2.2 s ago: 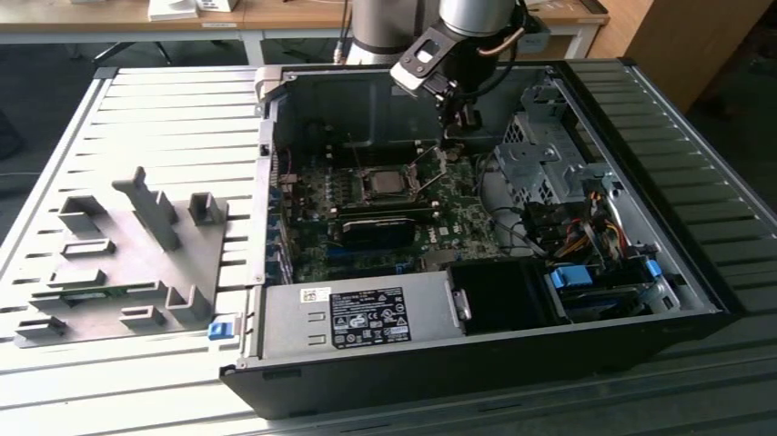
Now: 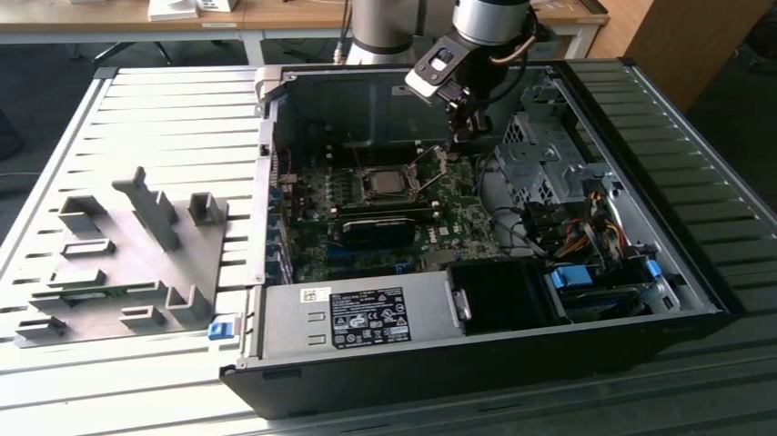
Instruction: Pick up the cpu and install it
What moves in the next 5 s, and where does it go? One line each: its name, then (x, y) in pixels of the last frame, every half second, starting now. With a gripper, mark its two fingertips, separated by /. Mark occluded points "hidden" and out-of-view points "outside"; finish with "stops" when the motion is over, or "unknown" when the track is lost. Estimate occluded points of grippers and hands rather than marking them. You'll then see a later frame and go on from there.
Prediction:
gripper: (454, 158)/(454, 157) (457, 158)/(457, 158) (457, 160)/(457, 159) (456, 163)/(456, 163) (455, 167)/(455, 166) (452, 167)/(451, 167) (443, 168)/(443, 168) (436, 168)/(436, 168) (431, 169)/(431, 169) stops

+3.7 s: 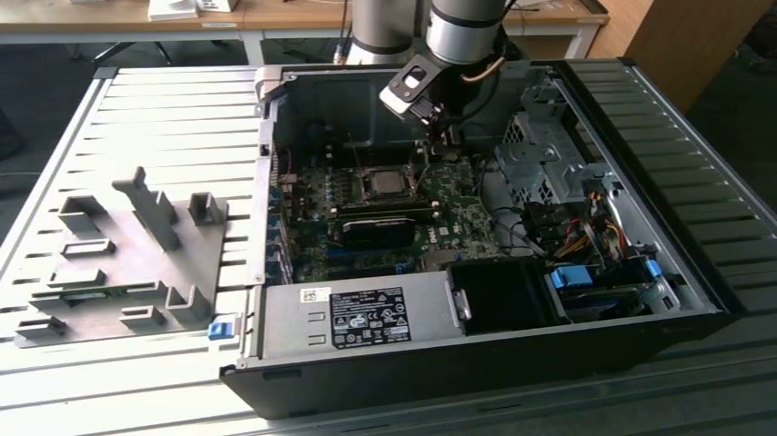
metal CPU socket retention plate: (416, 167) (415, 167) (413, 167) (411, 167) (410, 167) (404, 170) (397, 176) (389, 182) stops
gripper: (434, 169)/(434, 168) (429, 169)/(429, 169) (426, 170)/(426, 170) (425, 171)/(425, 171) (423, 173)/(423, 172) (421, 174)/(421, 174) (419, 175)/(419, 175) (414, 178)/(414, 177) (407, 179)/(406, 179) (402, 180)/(402, 179) (400, 180)/(400, 180)

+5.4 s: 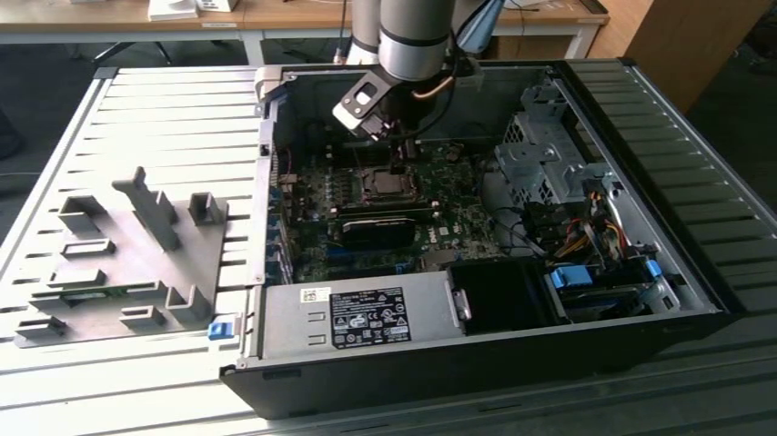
gripper: (398, 180)/(398, 180) (394, 180)/(394, 180) (392, 181)/(392, 180) (391, 181)/(391, 181) (391, 181)/(391, 180) (391, 179)/(391, 179) (391, 175)/(391, 175) (391, 172)/(391, 171) (391, 167)/(391, 167) (391, 163)/(391, 162) (391, 157)/(391, 157)

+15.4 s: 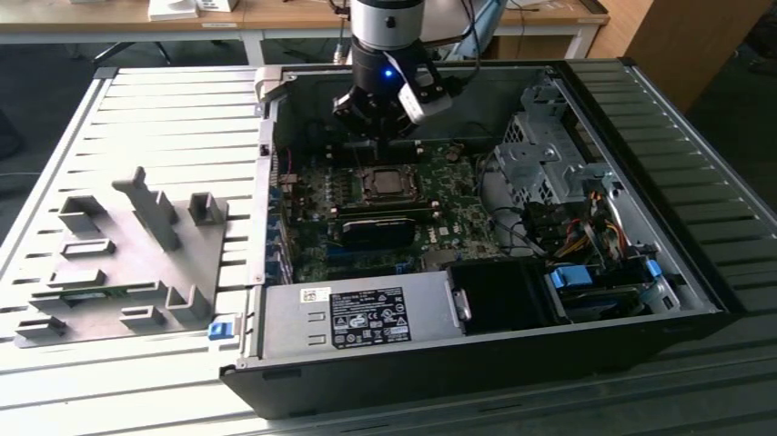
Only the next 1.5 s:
gripper: (382, 166)/(381, 166) (373, 166)/(372, 166) (366, 167)/(366, 167) (362, 168)/(362, 168)

